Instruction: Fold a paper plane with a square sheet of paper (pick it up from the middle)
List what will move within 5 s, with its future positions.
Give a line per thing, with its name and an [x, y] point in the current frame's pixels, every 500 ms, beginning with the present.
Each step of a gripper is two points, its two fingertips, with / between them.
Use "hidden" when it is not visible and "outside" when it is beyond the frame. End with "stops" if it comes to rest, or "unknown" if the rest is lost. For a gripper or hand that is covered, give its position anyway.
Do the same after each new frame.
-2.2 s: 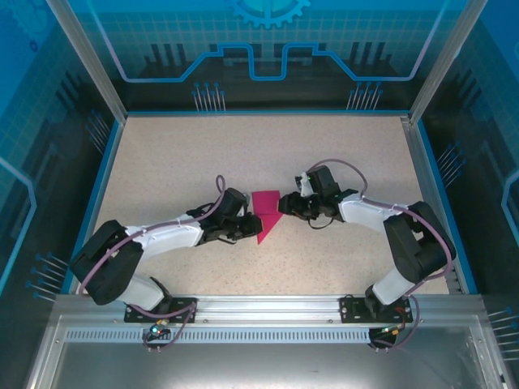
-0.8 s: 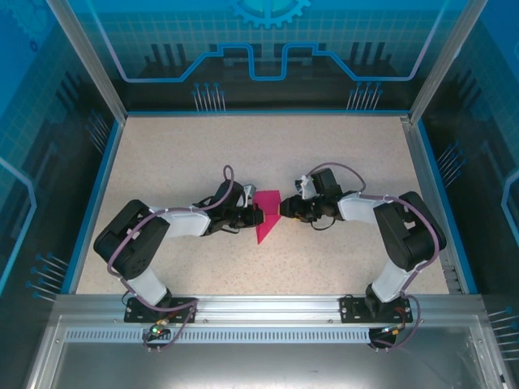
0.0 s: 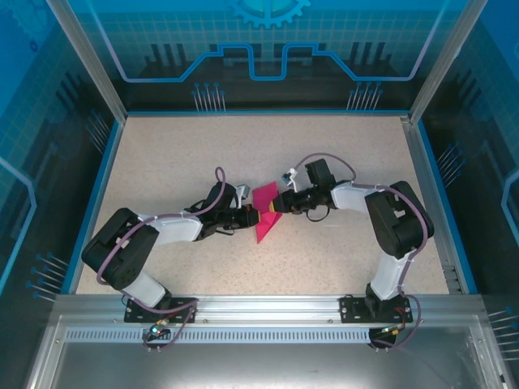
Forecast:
pink folded paper: [266, 210] [266, 211] [270, 208] [272, 210] [273, 212] [275, 214] stops
robot's left gripper: [258, 218]/[259, 218] [253, 219]/[258, 218] [242, 213]/[256, 212] [234, 208]/[256, 210] [236, 206]/[258, 215] [259, 211]/[272, 225] [267, 210]/[274, 219] [269, 213]/[272, 217] [269, 215]/[271, 217] stops
robot's right gripper: [270, 209]/[275, 210] [270, 213]/[274, 213] [279, 214]/[279, 214] [285, 207]/[285, 207] [283, 200]/[283, 200] [280, 208]/[280, 208] [278, 212]/[278, 212] [276, 211]/[276, 211] [282, 205]/[292, 213] [277, 212]/[285, 215] [271, 212]/[280, 215]

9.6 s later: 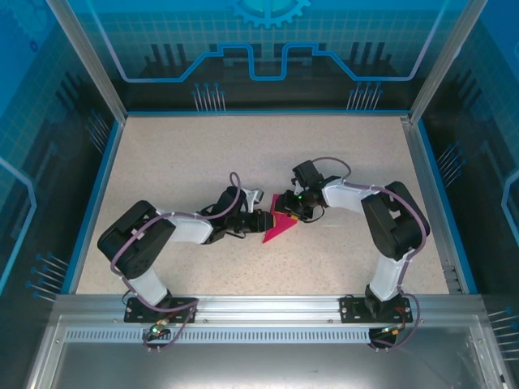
robot's right gripper: [278, 212]/[289, 216] [276, 212]/[289, 216] [277, 212]/[290, 216] [279, 212]/[290, 216] [280, 213]/[290, 216] [280, 213]/[290, 216] [279, 212]/[291, 216] [281, 213]/[285, 213] [277, 222]/[278, 223] stops

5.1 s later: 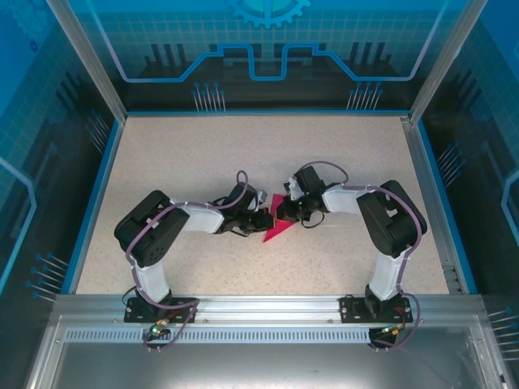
robot's right gripper: [277, 218]/[278, 218] [285, 207]/[285, 207] [298, 192]/[299, 192] [288, 196]/[289, 197] [280, 215]/[280, 215] stops

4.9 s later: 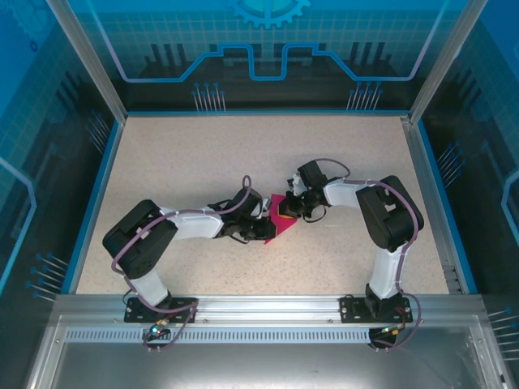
robot's left gripper: [273, 235]/[275, 235] [270, 238]/[272, 238] [269, 240]/[270, 239] [261, 244]/[262, 244] [277, 225]/[277, 225] [274, 225]/[275, 225] [271, 232]/[272, 232] [266, 242]/[267, 242] [266, 230]/[267, 230] [267, 234]/[268, 234] [267, 234]/[268, 234]

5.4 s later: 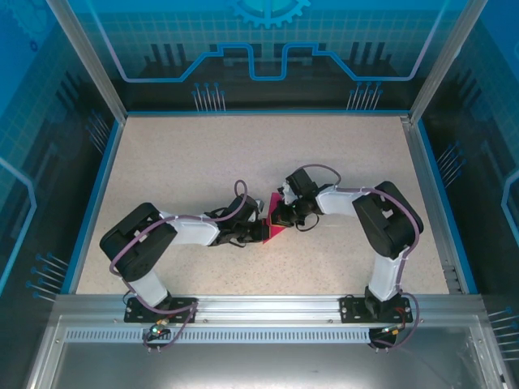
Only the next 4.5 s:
pink folded paper: [281, 213] [281, 213] [281, 213] [280, 213] [280, 213] [279, 212] [274, 200] [267, 185] stops
robot's left gripper: [267, 234]/[268, 234] [267, 235]/[268, 235] [267, 235]/[268, 235] [264, 225]/[274, 224] [239, 222]/[260, 215] [232, 221]/[254, 212] [239, 218]/[255, 206] [251, 203]/[260, 194] [253, 205]/[261, 193] [257, 196]/[259, 192]
robot's right gripper: [272, 224]/[272, 224] [280, 212]/[280, 212] [295, 191]/[295, 191] [297, 188]/[307, 192] [278, 214]/[288, 216] [275, 210]/[281, 212] [269, 200]/[269, 200] [263, 179]/[263, 179] stops

